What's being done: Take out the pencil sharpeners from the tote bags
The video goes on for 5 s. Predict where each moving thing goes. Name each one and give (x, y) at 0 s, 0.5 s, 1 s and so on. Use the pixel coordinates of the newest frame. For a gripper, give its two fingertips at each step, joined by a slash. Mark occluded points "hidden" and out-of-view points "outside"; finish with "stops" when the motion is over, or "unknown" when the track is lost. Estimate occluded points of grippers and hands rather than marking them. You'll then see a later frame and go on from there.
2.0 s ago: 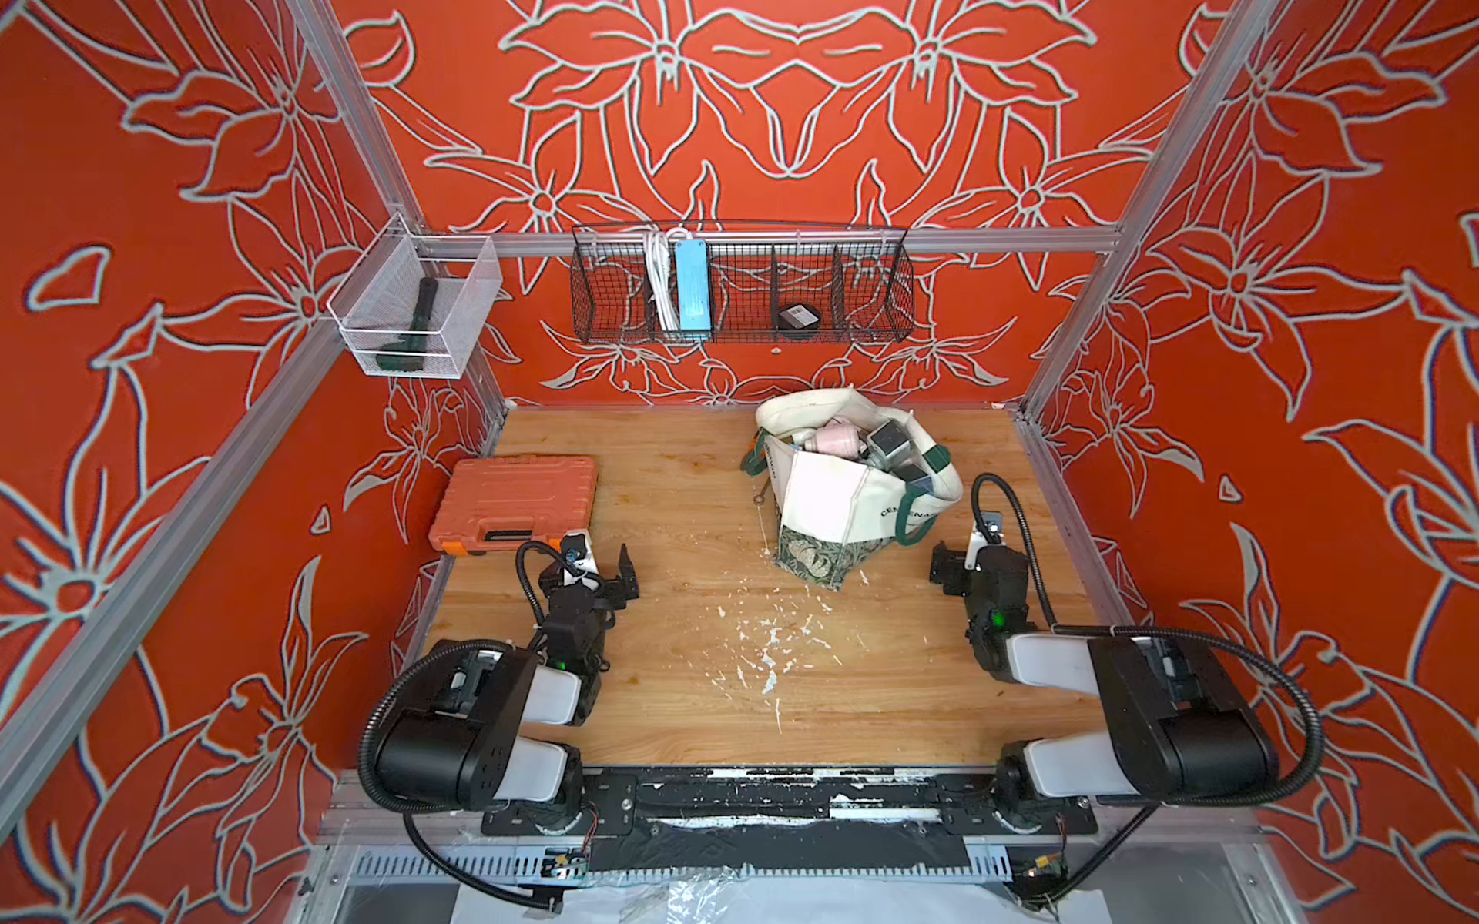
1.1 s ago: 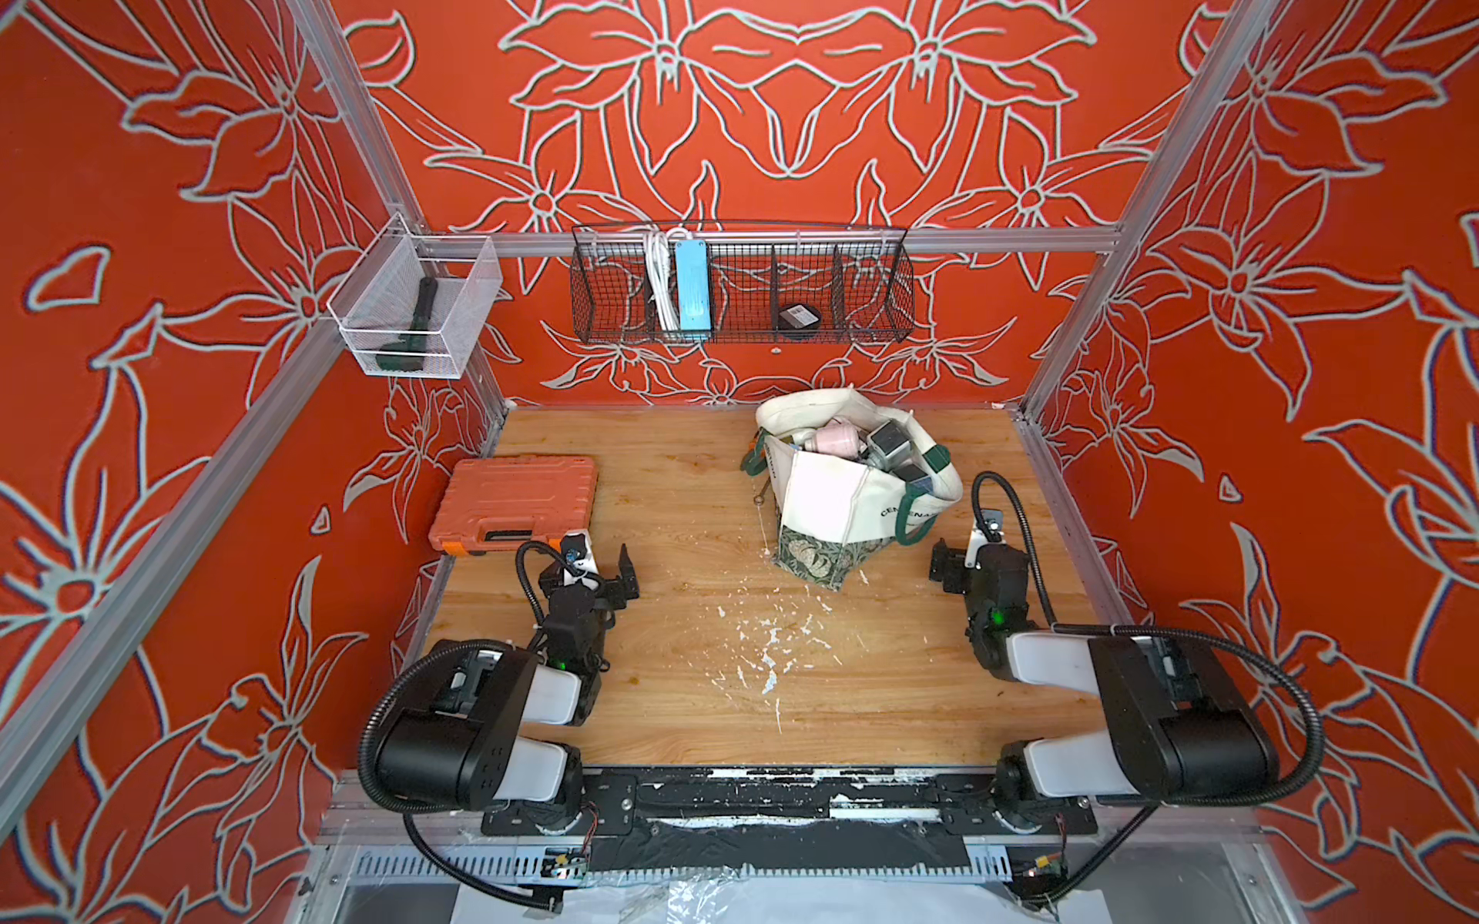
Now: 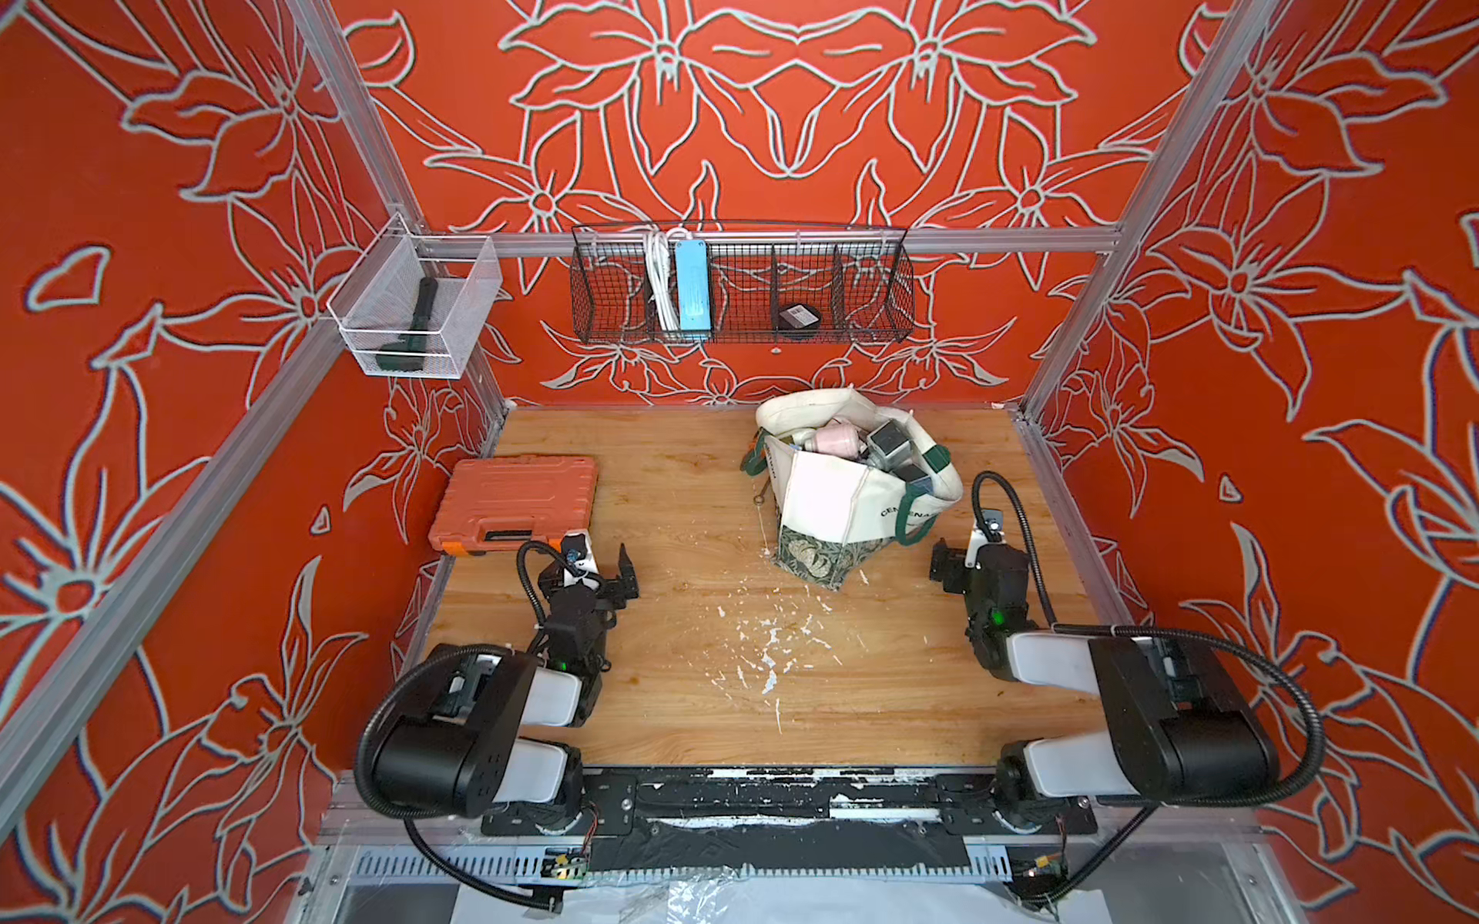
cream tote bag with green handles: (846, 483) (846, 483) (846, 483) (846, 483) (842, 485) (825, 498) (808, 510) (752, 540) (689, 563) stops
rounded pink pencil sharpener: (837, 439) (837, 439) (837, 439) (837, 439) (833, 442) (816, 457) (798, 472) (742, 509) (673, 530) (661, 526) (675, 523)
yellow pencil sharpener: hidden hidden hidden hidden hidden hidden hidden (696, 513) (630, 532) (622, 524) (636, 510)
grey-green pencil sharpener: (890, 444) (890, 444) (890, 444) (890, 444) (887, 446) (871, 457) (855, 469) (800, 498) (735, 520) (728, 523) (740, 528)
robot's left gripper: (569, 552)/(624, 547) (569, 524)/(615, 513) (629, 501)/(676, 500) (634, 541)/(678, 542) (667, 472)/(707, 468) (763, 414)/(798, 410) (764, 438)/(764, 438) (647, 523)/(647, 523) (588, 530)/(588, 530) (590, 516)/(590, 516) (611, 494)/(611, 494)
robot's right gripper: (944, 540)/(1002, 546) (1008, 484)/(1070, 512) (941, 467)/(1000, 482) (940, 497)/(969, 506) (939, 504)/(940, 505) (936, 507)/(937, 508) (931, 508)/(932, 509) (848, 555)/(849, 555) (775, 573)/(776, 572) (796, 555)/(820, 535) (750, 538)/(764, 502)

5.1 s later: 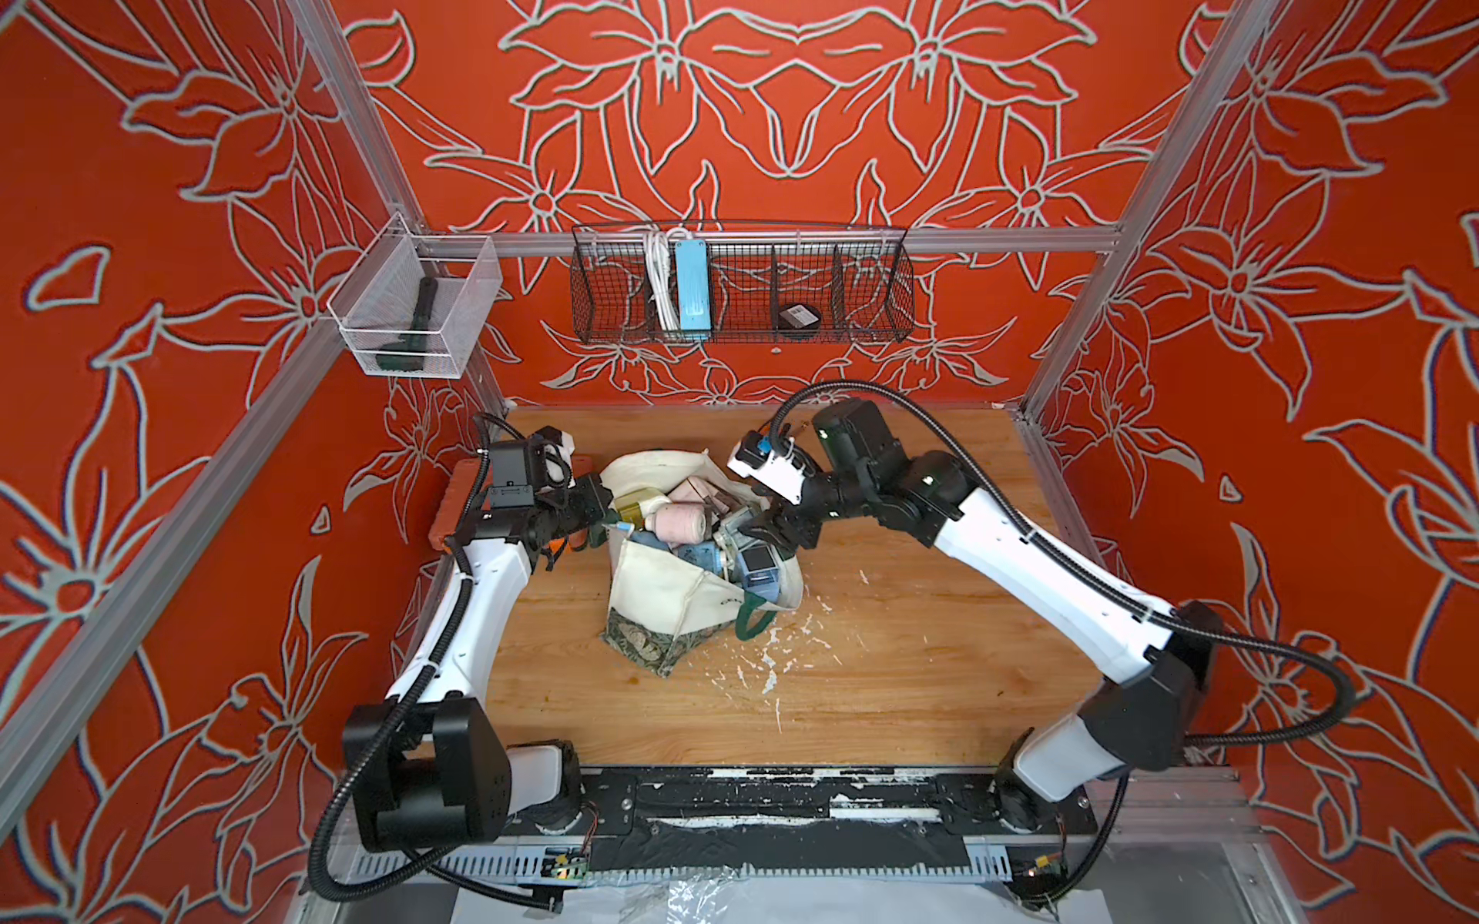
rounded pink pencil sharpener: (677, 522) (675, 524) (675, 524) (675, 522) (682, 501) (761, 449) (823, 432) (820, 450) stops
robot's right gripper: (739, 533)/(751, 495) (685, 557)/(689, 505) (678, 550)/(682, 506) (674, 540)/(680, 504) (680, 518)/(694, 482) (740, 463)/(765, 439) (829, 421)/(858, 419) (806, 439)/(832, 438) stops

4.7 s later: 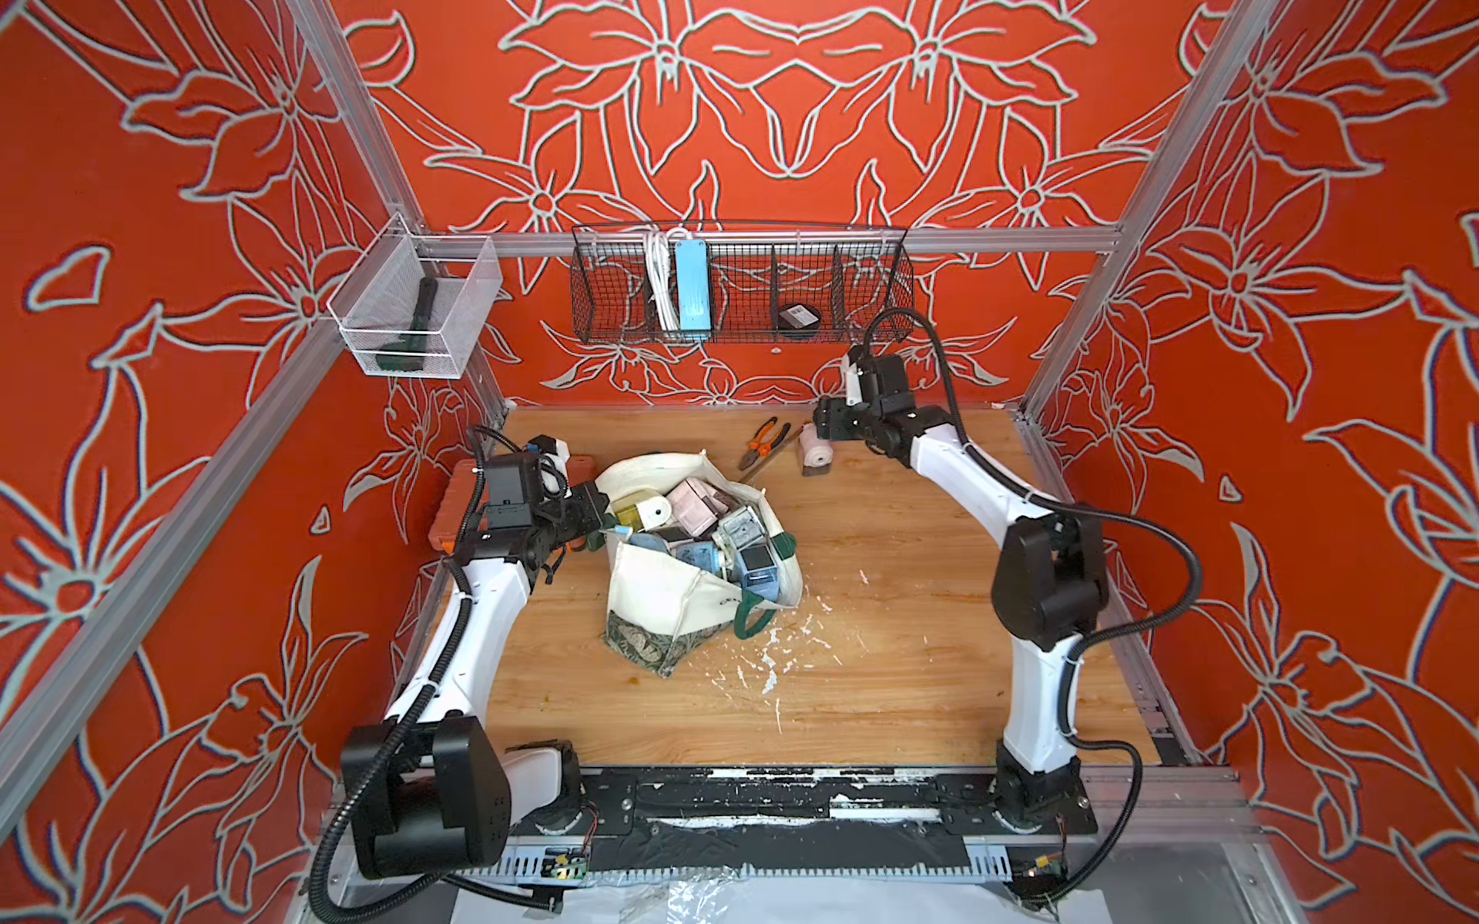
grey-green pencil sharpener: (742, 531) (742, 531) hidden hidden (751, 561) (751, 561) (751, 561) (751, 561) hidden hidden (751, 561)
robot's left gripper: (606, 498)/(606, 498) (609, 498)/(609, 498) (621, 481)/(621, 481) stops
robot's right gripper: (816, 414)/(853, 414) (775, 519)/(781, 516) (742, 611)/(743, 611) (691, 630)/(694, 625) (695, 528)/(719, 521) (677, 496)/(702, 520) (669, 493)/(687, 527) (680, 502)/(698, 538) (696, 520)/(709, 544) (672, 519)/(682, 538) (683, 494)/(698, 523)

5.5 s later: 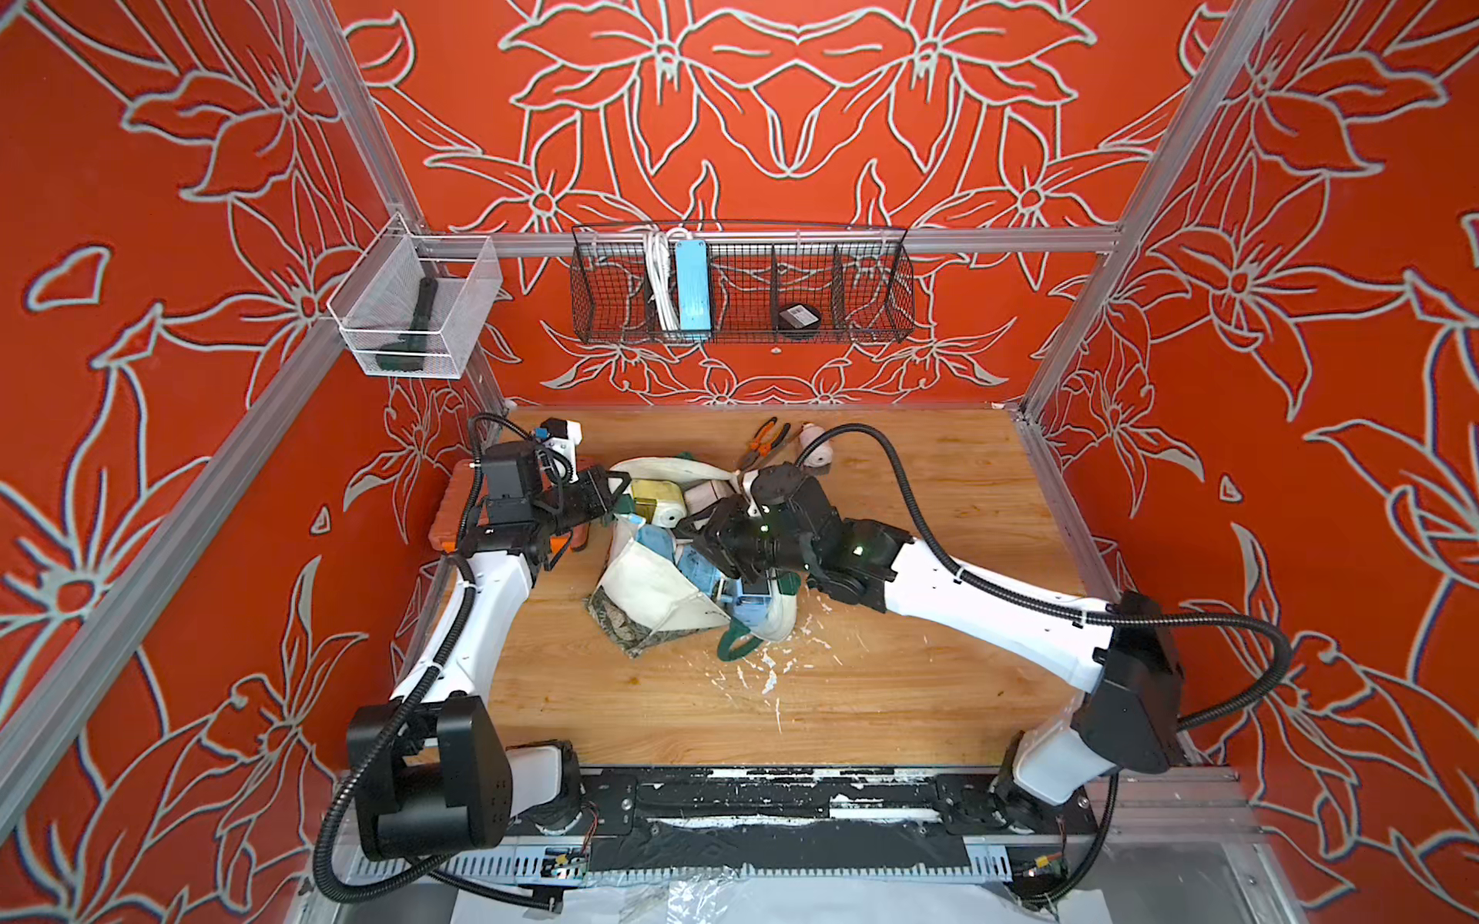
cream tote bag with green handles: (691, 554) (691, 554) (695, 550) (698, 543) (697, 533) stops
yellow pencil sharpener: (659, 501) (659, 501) (657, 500) (654, 496) (651, 491) (649, 490) (651, 488) (669, 482) (721, 456) (789, 425) (814, 436)
grey-green pencil sharpener: hidden hidden hidden (755, 524) (753, 513) hidden hidden hidden hidden (737, 476) (737, 476)
robot's right gripper: (678, 526)/(692, 544) (669, 534)/(681, 548) (664, 499)/(679, 520) (667, 485)/(684, 510) (658, 470)/(672, 493) (651, 467)/(666, 486) (649, 470)/(666, 486) (670, 467)/(690, 476) (698, 457)/(722, 454) (817, 404)/(845, 400) (877, 420)/(904, 422)

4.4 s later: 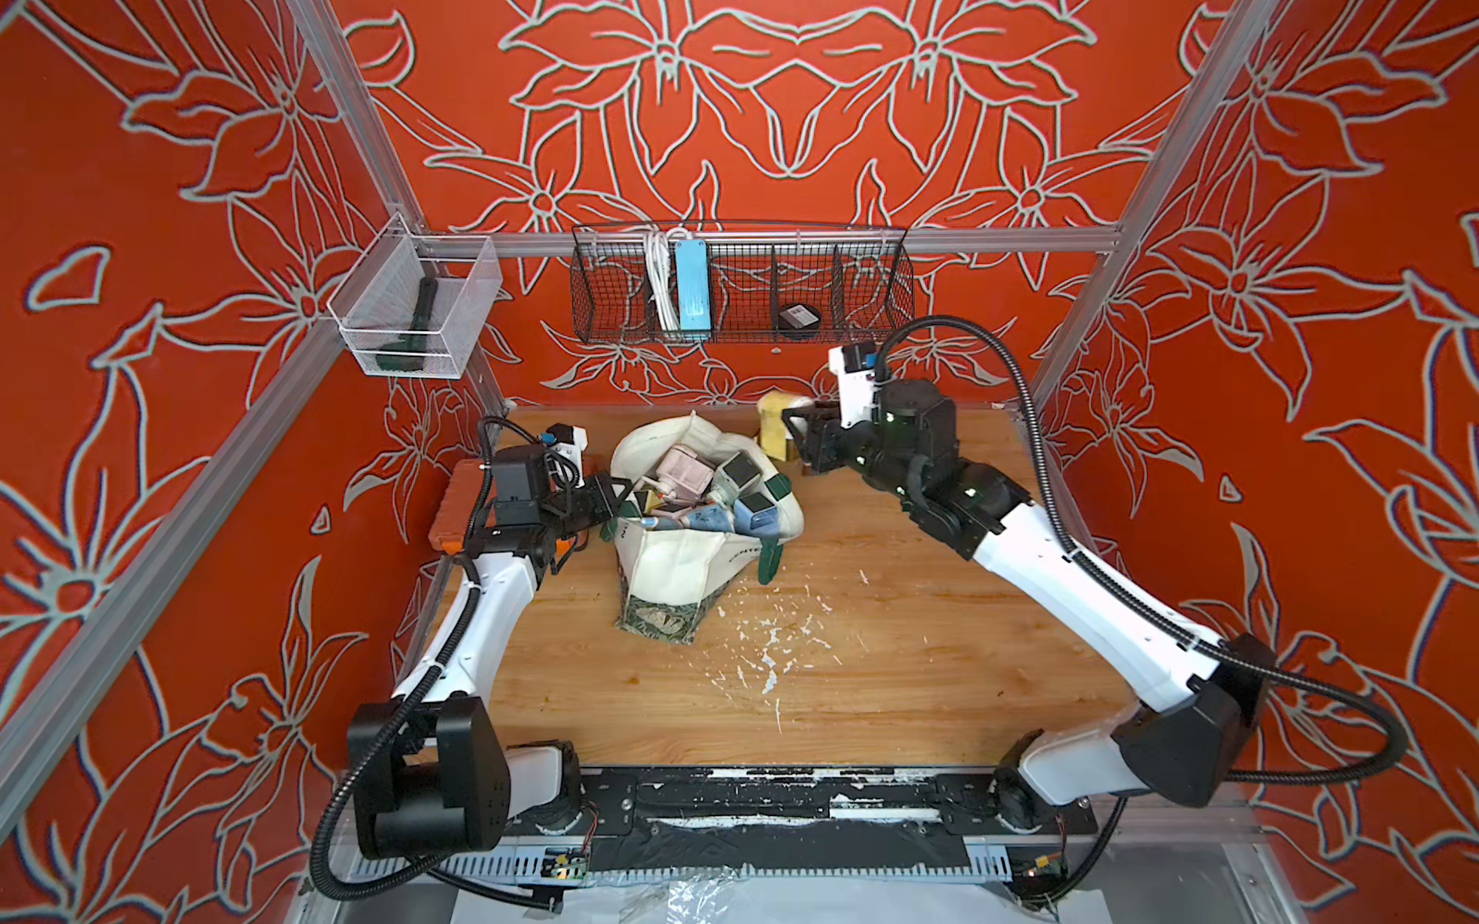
yellow pencil sharpener: (783, 423) (809, 434) (834, 444) (860, 455) hidden hidden hidden hidden (857, 469) (857, 469) hidden
robot's right gripper: (786, 413)/(813, 407) (876, 413)/(903, 415) (853, 413)/(877, 414) (838, 422)/(861, 423) (832, 425)/(855, 425) (831, 425)/(854, 425) (832, 424)/(854, 423) (829, 428)/(852, 426) (835, 410)/(864, 408) (842, 429)/(870, 428) (781, 470)/(806, 460)

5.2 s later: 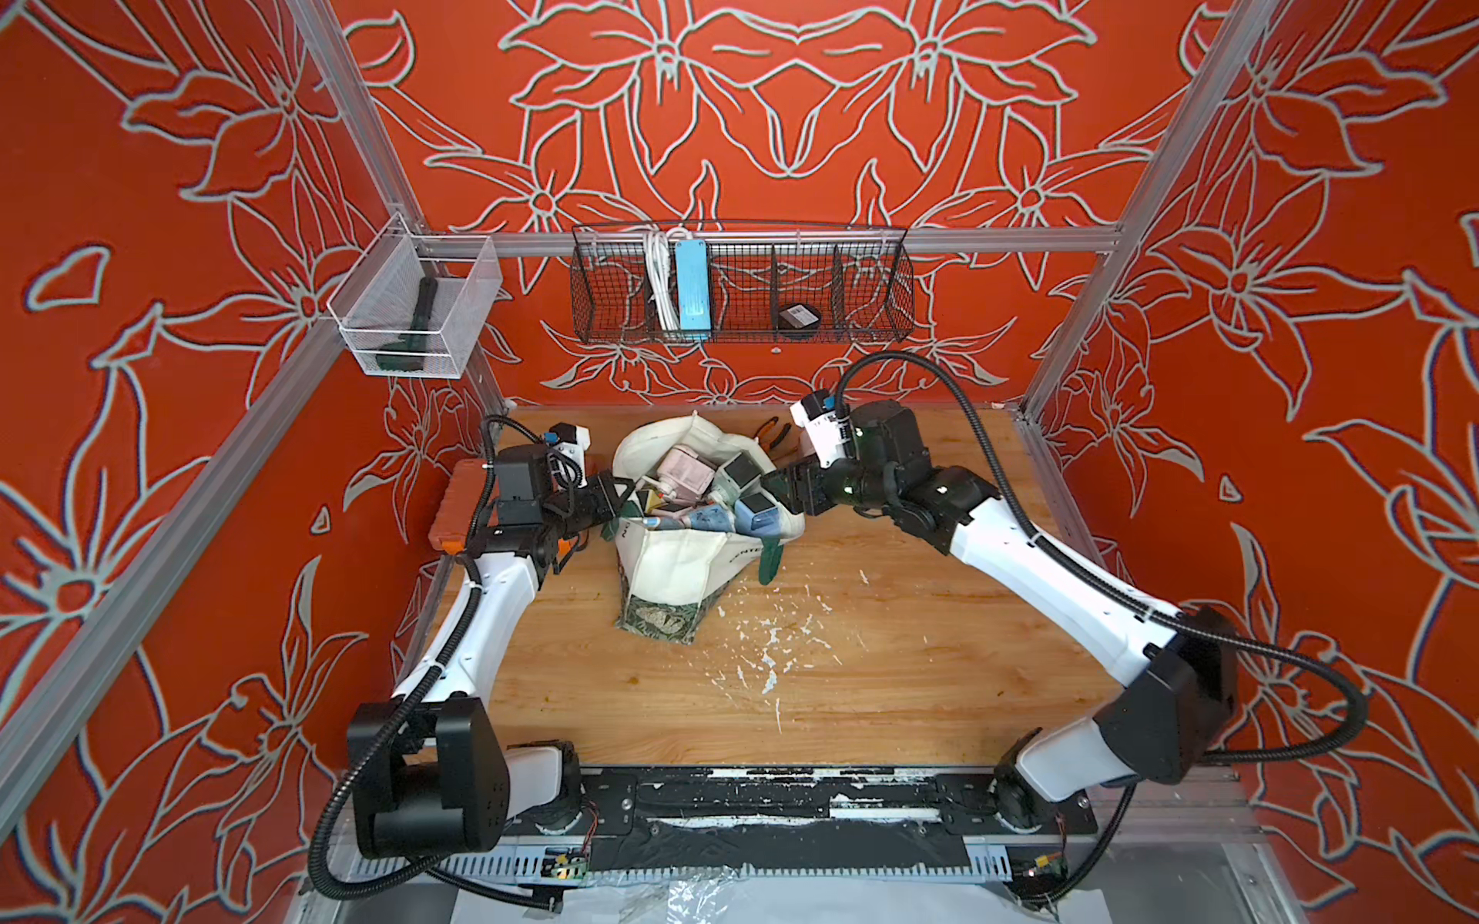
grey-green pencil sharpener: (737, 476) (737, 476) (730, 480) (727, 480) (729, 479) (737, 476) (735, 478) (735, 478) (733, 480) (751, 475) (836, 451)
robot's right gripper: (759, 483)/(787, 471) (727, 498)/(765, 474) (721, 487)/(751, 466) (717, 489)/(749, 462) (722, 496)/(746, 475) (743, 480)/(769, 461) (748, 464)/(770, 450) (733, 506)/(766, 486) (719, 486)/(746, 466) (728, 484)/(754, 466) (816, 423)/(851, 415)

